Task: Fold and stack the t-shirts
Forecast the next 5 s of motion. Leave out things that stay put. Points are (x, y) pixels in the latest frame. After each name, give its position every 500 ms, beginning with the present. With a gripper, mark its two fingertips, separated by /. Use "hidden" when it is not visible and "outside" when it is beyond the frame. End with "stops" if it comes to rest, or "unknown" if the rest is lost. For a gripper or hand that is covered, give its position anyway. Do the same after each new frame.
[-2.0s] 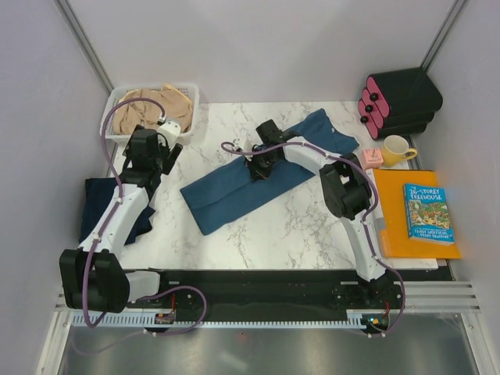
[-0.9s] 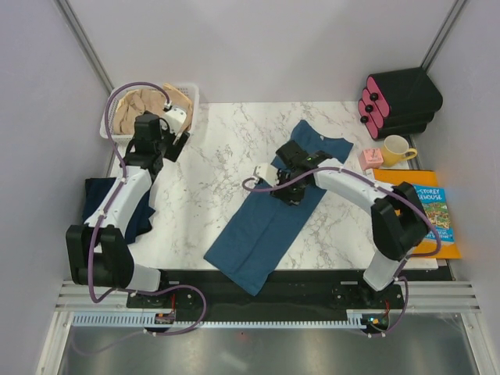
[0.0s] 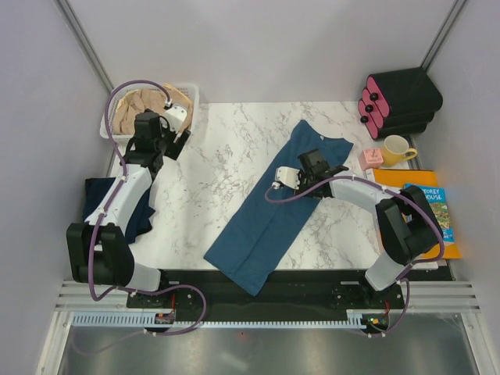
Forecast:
blue t-shirt: (275, 206) (275, 206) (275, 206) (275, 206) (275, 206) (275, 207) (275, 208) (275, 210) (275, 212) (278, 208) (287, 196)
robot's right gripper: (314, 191)/(315, 183) (316, 187)/(317, 179) (318, 183)/(319, 179) (319, 188)/(321, 179) (320, 184)/(320, 181) (320, 178)/(320, 178) (317, 178)/(317, 178) (319, 196)/(319, 196) (317, 196)/(317, 188) (330, 166)/(330, 166) (334, 163)/(334, 163)

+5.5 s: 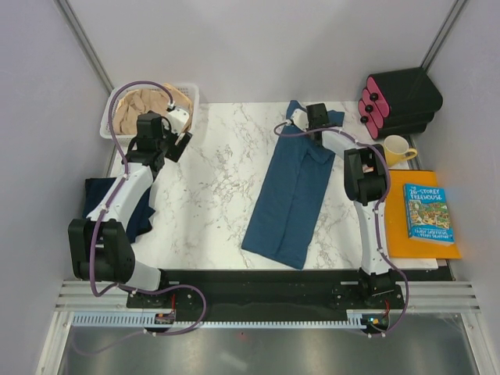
robot's left gripper: (152, 133)/(175, 146) (152, 135)/(175, 148) (153, 135)/(176, 148) (152, 138)/(175, 151) (153, 140)/(176, 153) (154, 141)/(177, 154) (155, 139)/(178, 152) (175, 132)/(193, 153) (193, 134)/(207, 158) (187, 129)/(197, 154) (184, 129)/(195, 155)
robot's right gripper: (327, 134)/(327, 134) (326, 119)/(326, 119) (304, 136)/(304, 136) (294, 126)/(294, 126) (286, 127)/(286, 127) (266, 138)/(267, 137) (270, 133)/(276, 118) (309, 231)/(307, 215) (307, 263)/(302, 242) (299, 278)/(293, 256) (294, 276)/(289, 257)

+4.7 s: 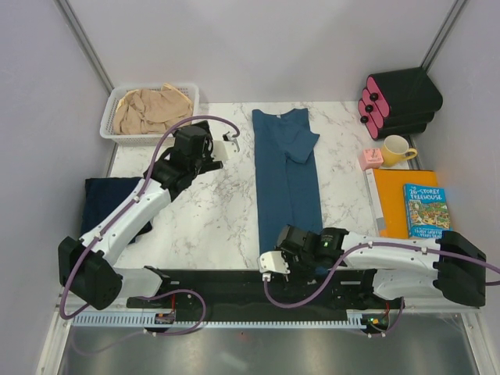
blue t-shirt: (289, 191) (287, 189) (287, 193) (284, 184) (284, 175) (284, 172) stops
robot's left gripper: (185, 129)/(196, 155) (185, 130)/(195, 156) (187, 128)/(197, 154) (188, 127)/(198, 153) (198, 141)/(205, 167) (202, 144)/(208, 170) (204, 144)/(210, 170) (206, 145)/(212, 171) (209, 145)/(214, 171) (209, 144)/(215, 170) (186, 140)/(198, 163)
robot's right gripper: (298, 281)/(291, 259) (291, 270)/(288, 255) (290, 267)/(290, 267) (286, 239)/(286, 239) (277, 195)/(277, 195) (285, 181)/(285, 181) (282, 174)/(281, 167) (285, 173)/(285, 155) (300, 199)/(300, 199) (307, 219)/(307, 219) (302, 213)/(302, 200)

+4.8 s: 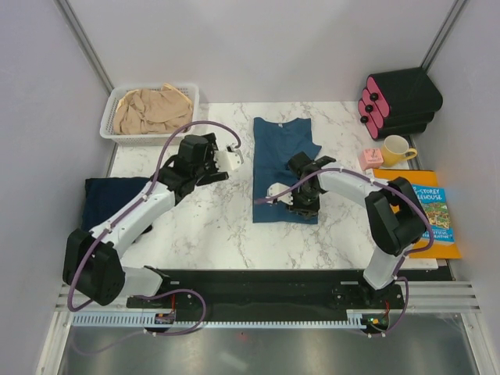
blue t-shirt: (285, 170) (285, 170) (285, 170) (285, 173) (283, 186) (283, 197) (283, 196) (283, 194) (283, 190) stops
robot's left gripper: (197, 143)/(207, 167) (157, 138)/(175, 158) (151, 139)/(171, 158) (150, 137)/(169, 156) (147, 122)/(168, 141) (147, 116)/(168, 135) (149, 117)/(169, 136) (151, 119)/(171, 138) (154, 121)/(173, 141) (155, 122)/(174, 141) (164, 128)/(181, 149)
robot's right gripper: (307, 219)/(306, 214) (291, 229)/(290, 213) (285, 225)/(287, 209) (287, 217)/(287, 217) (282, 224)/(282, 224) (286, 228)/(286, 228) (283, 187)/(283, 187) (283, 176)/(283, 176) (280, 167)/(280, 167) (284, 160)/(284, 141) (282, 159)/(284, 140)

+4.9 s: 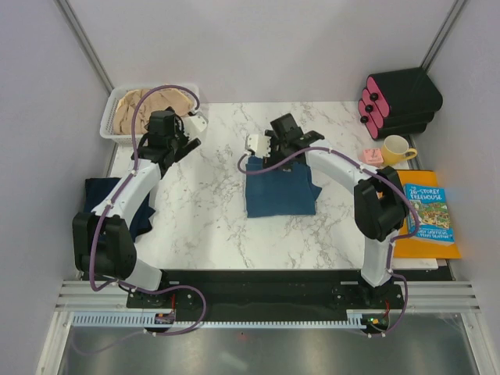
blue t-shirt: (281, 187) (281, 187) (281, 187) (281, 187) (284, 184) (291, 178) (295, 172) stops
robot's left gripper: (160, 125)/(178, 145) (208, 141)/(219, 162) (243, 143)/(250, 162) (245, 142)/(252, 161) (247, 142)/(253, 161) (249, 141)/(255, 160) (250, 142)/(255, 160) (260, 142)/(265, 165) (280, 169)/(283, 194) (295, 177)/(298, 201) (282, 155)/(288, 178)
robot's right gripper: (282, 164)/(284, 144) (305, 153)/(312, 141) (298, 169)/(301, 160) (299, 168)/(300, 165) (300, 162)/(300, 162) (304, 150)/(304, 150) (308, 152)/(309, 150) (318, 147)/(328, 134) (347, 129)/(363, 112) (360, 120)/(378, 102) (357, 121)/(375, 104)

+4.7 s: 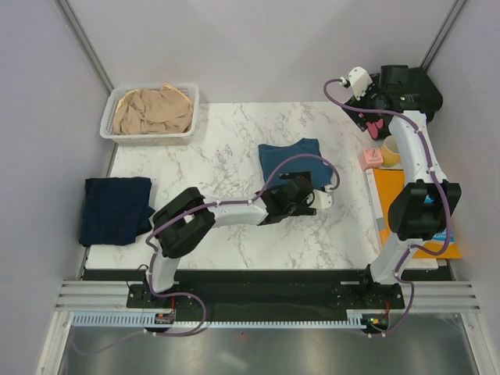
blue t-shirt: (295, 170) (296, 171) (297, 172) (297, 172) (296, 171) (295, 170) (295, 170) (295, 170) (295, 170) (288, 167) (267, 158)
robot's left gripper: (292, 175)/(296, 199) (266, 125)/(275, 146) (264, 135)/(269, 154) (273, 108)/(281, 130) (300, 174)/(307, 198) (291, 188)/(300, 210) (301, 184)/(309, 206) (298, 178)/(304, 200) (300, 175)/(304, 196) (294, 185)/(295, 187) (268, 172)/(268, 173)

